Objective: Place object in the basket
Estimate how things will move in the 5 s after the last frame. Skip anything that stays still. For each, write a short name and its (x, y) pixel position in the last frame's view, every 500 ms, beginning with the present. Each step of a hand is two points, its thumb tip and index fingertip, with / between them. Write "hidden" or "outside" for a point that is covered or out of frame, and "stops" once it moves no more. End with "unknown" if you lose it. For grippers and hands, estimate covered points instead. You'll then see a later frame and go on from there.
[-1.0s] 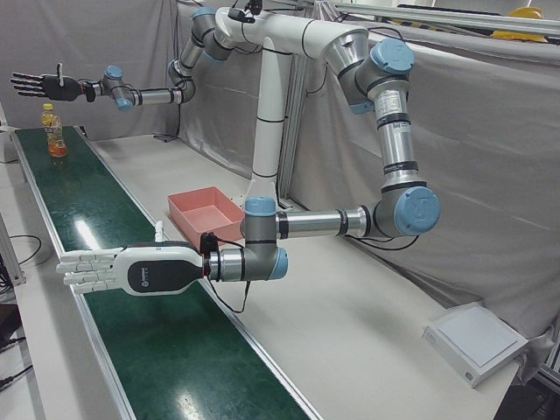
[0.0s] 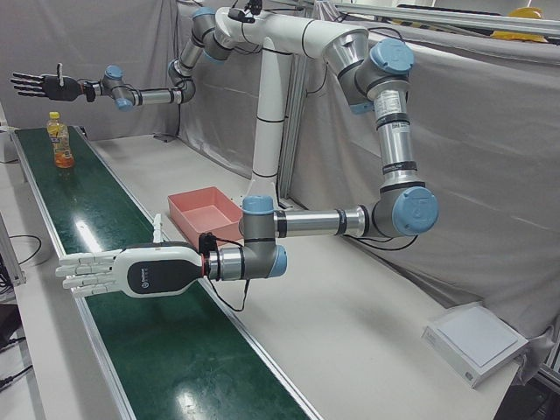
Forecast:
orange drink bottle with yellow cap: (59, 142) (63, 147) (66, 152) (70, 157) (74, 163) (78, 170) (82, 175) (88, 184) (94, 194) (99, 203) (105, 212)
right robot hand: (158, 215)/(59, 260) (158, 218)/(60, 263) (158, 220)/(60, 266) (157, 221)/(60, 267) (156, 220)/(59, 265) (156, 220)/(60, 265) (156, 222)/(62, 266) (151, 219)/(60, 262) (144, 215)/(56, 257) (145, 210)/(57, 248) (146, 206)/(59, 239)

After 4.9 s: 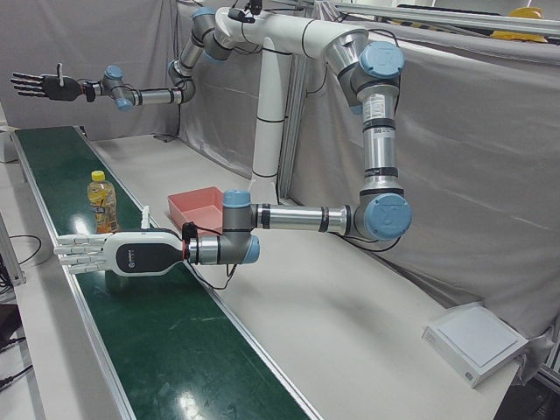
orange drink bottle with yellow cap: (104, 211) (113, 223) (122, 235) (132, 236) (144, 225) (157, 197) (172, 173) (185, 176) (199, 179) (211, 183) (211, 199)
right robot hand: (146, 207)/(59, 240) (145, 206)/(60, 237) (144, 206)/(63, 233) (135, 205)/(92, 217) (136, 193)/(116, 194) (151, 166)/(131, 165) (167, 144)/(150, 142) (181, 149)/(165, 147) (195, 154)/(180, 153) (208, 159)/(193, 158) (219, 157)/(182, 160)

